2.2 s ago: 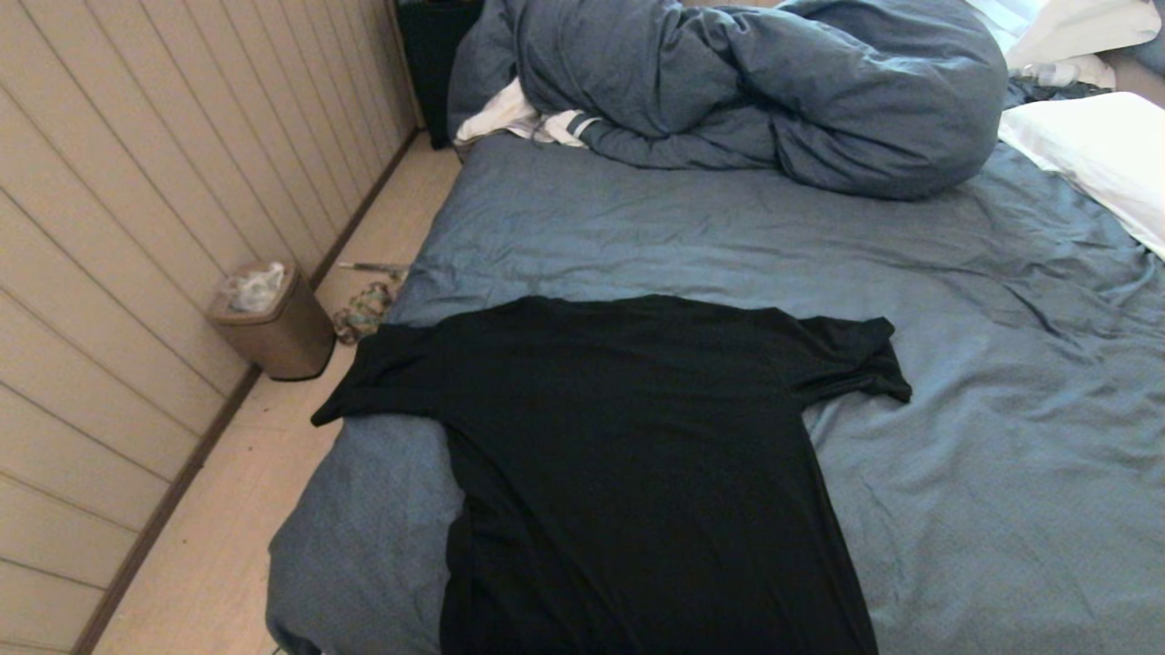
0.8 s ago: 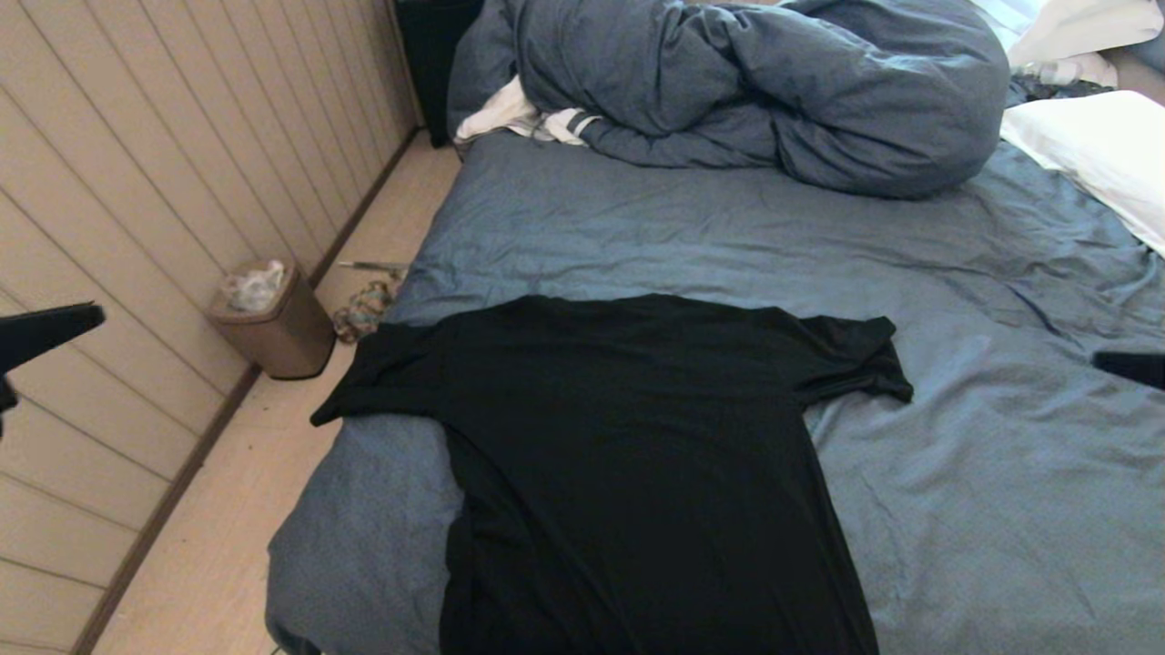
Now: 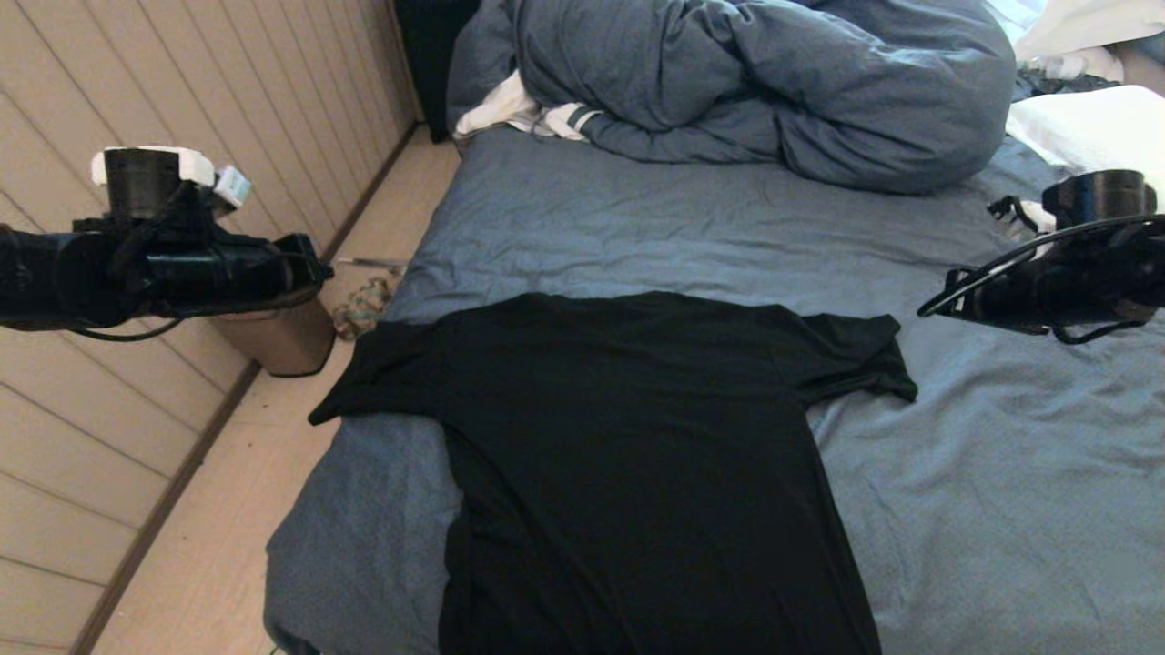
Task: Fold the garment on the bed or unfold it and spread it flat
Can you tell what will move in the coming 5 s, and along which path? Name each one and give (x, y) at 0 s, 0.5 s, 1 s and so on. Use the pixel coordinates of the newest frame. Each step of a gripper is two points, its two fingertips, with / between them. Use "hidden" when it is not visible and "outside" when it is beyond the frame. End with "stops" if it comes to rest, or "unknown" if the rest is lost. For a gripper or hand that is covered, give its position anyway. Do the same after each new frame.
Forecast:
robot's left gripper: (326, 275)/(327, 274) (331, 304)/(332, 304) (326, 304)/(327, 304) (325, 304)/(326, 304) (325, 304)/(326, 303) (328, 307)/(329, 307) stops
robot's right gripper: (929, 310)/(931, 311) (908, 351)/(911, 351) (903, 351)/(905, 352) (889, 361)/(905, 365) (864, 366)/(912, 377) (862, 379)/(884, 383) (878, 345)/(881, 346) (799, 316)/(802, 317) (734, 338)/(737, 338) (715, 355)/(718, 354) (690, 371)/(727, 365)

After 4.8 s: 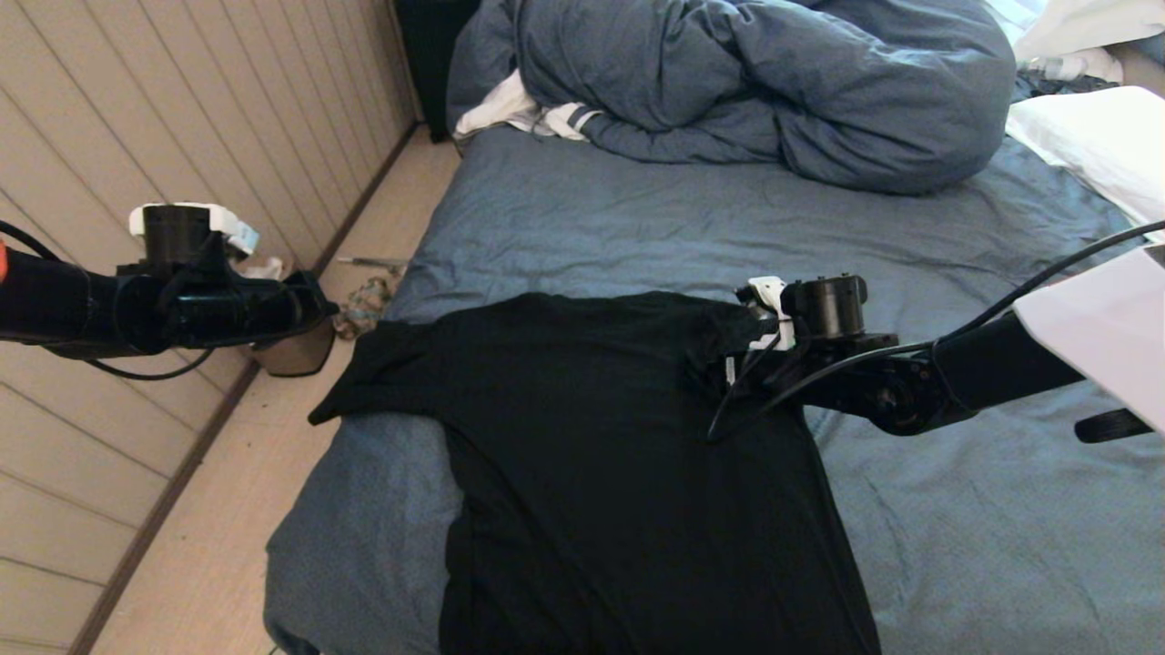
robot's left gripper: (333, 310)/(334, 310) (333, 312)/(334, 311) (374, 330)/(375, 330) (391, 343)/(392, 342) stops
robot's right gripper: (704, 364)/(729, 360) (687, 338)/(735, 340) (750, 330)/(753, 331) (738, 360)/(740, 361) (702, 368)/(704, 368) (655, 368)/(657, 368) (694, 312)/(696, 312) (723, 320)/(725, 320) (709, 343)/(711, 344) (681, 327)/(683, 327) (689, 297)/(691, 297)

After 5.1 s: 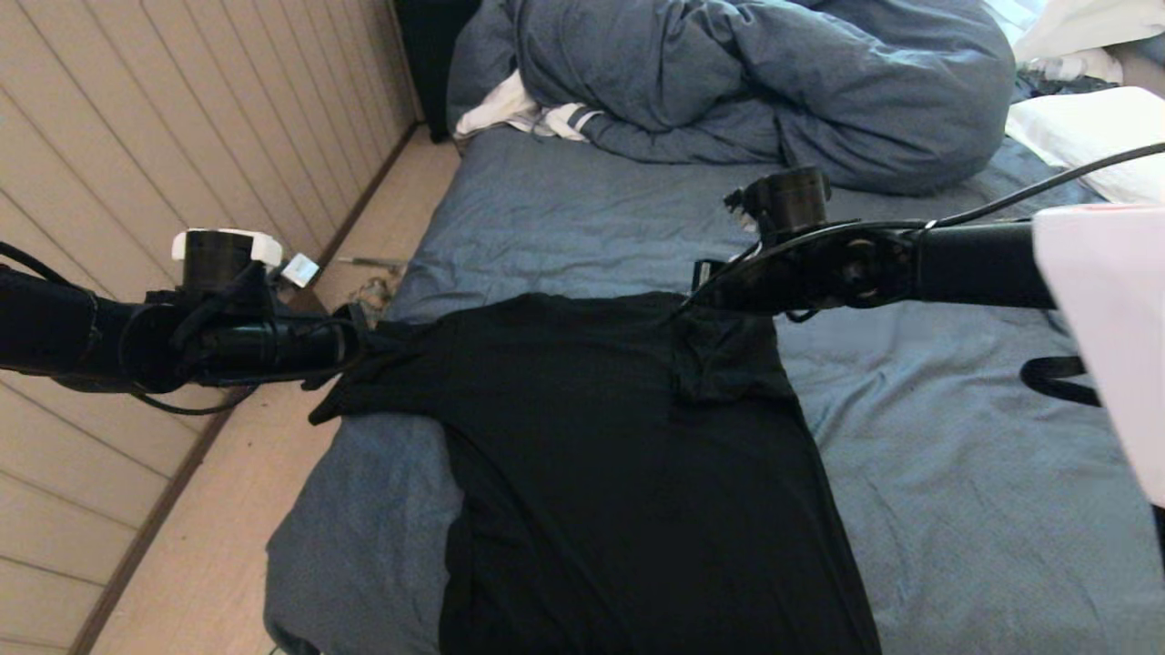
robot's left gripper: (393, 348)/(393, 348) (352, 347)/(353, 347) (339, 365)/(339, 364) (317, 372)/(323, 366) (305, 394)/(335, 366) (308, 411)/(348, 375) (324, 412)/(356, 385) (339, 395)/(340, 394) (327, 369)/(327, 369) (348, 334)/(349, 333) (433, 306)/(434, 305)
robot's right gripper: (697, 292)/(699, 292) (798, 295)/(800, 295) (839, 257)/(842, 257) (837, 245)/(840, 246) (831, 238)/(833, 239) (823, 249)/(825, 250) (822, 246)/(825, 246) (831, 231)/(834, 231) (880, 212)/(882, 213) (894, 222)/(896, 223) (907, 229)/(909, 230)

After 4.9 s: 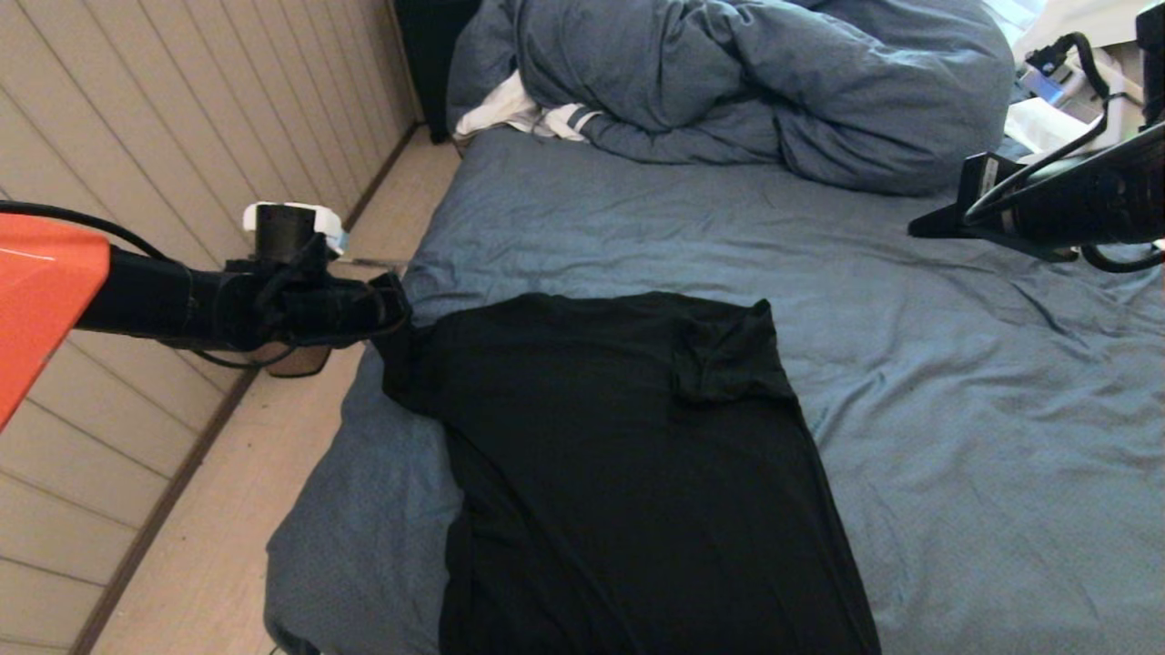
robot's left gripper: (409, 312)/(410, 311) (476, 309)/(477, 309) (516, 340)/(517, 340) (527, 358)/(532, 357) (518, 351)/(566, 342) (501, 340)/(539, 331) (470, 380)/(471, 380) (452, 442)/(453, 441) (456, 384)/(457, 384) (442, 461)/(443, 461) (447, 473)/(448, 473)
robot's right gripper: (903, 228)/(905, 229) (910, 236)/(913, 237) (903, 236)/(906, 237) (908, 240)/(910, 240) (912, 241)/(914, 242) (911, 248)/(913, 249) (920, 328)/(922, 328) (910, 422)/(912, 422) (881, 399)/(883, 400) (884, 470)/(886, 471) (889, 509)/(891, 510)

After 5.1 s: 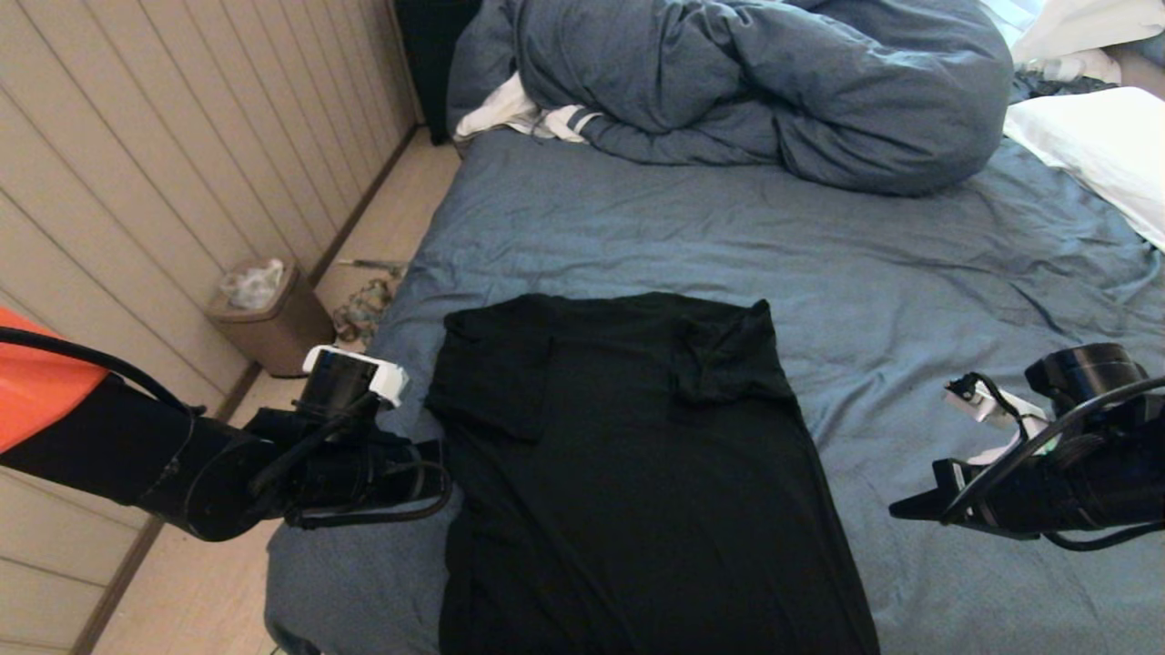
robot's left gripper: (449, 475)/(450, 475) (456, 483)/(458, 483) (435, 500)/(480, 491) (440, 519)/(504, 512) (439, 524)/(495, 520) (473, 520)/(474, 520) (471, 510)/(472, 510) stops
robot's right gripper: (889, 511)/(891, 512) (890, 514)/(892, 514) (889, 515)/(891, 515) (889, 515)/(892, 516) (890, 515)/(892, 515) (890, 513)/(892, 514) (895, 521)/(897, 521) (865, 540)/(898, 542) (845, 554)/(896, 558) (831, 553)/(887, 557) (796, 556)/(853, 560)

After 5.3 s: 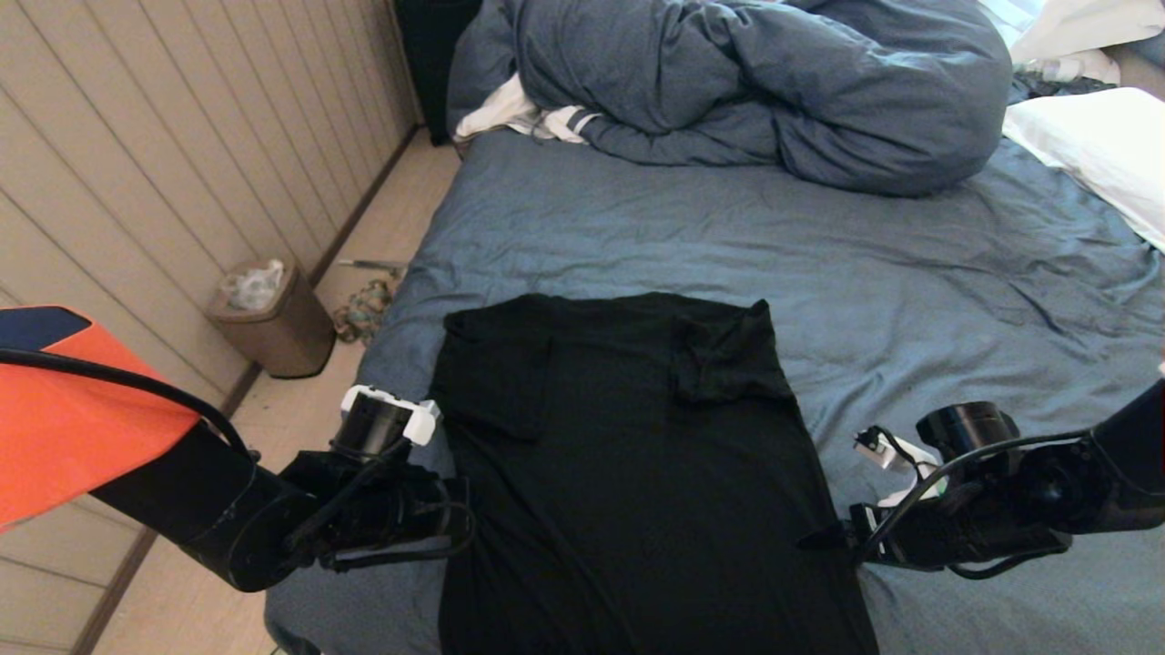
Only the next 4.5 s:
black T-shirt: (635, 484) (632, 484) (635, 486) (640, 494) (644, 502) (648, 509) (644, 504) (646, 501) (644, 493) (643, 480)
robot's left gripper: (472, 504)/(473, 504) (472, 500)/(473, 500) (460, 491)/(461, 491) (432, 514)/(433, 514) (438, 558)/(439, 558) (449, 543)/(450, 543) (451, 468)/(452, 468) (458, 435)/(459, 434) (462, 382)/(463, 382) (460, 349)/(461, 349)
robot's right gripper: (791, 545)/(837, 551) (806, 554)/(807, 554) (833, 553)/(835, 554) (870, 567)/(872, 567) (878, 592)/(880, 592) (875, 560)/(877, 561) (841, 479)/(843, 479) (820, 446)/(822, 446) (812, 408)/(813, 409) (805, 379)/(807, 380)

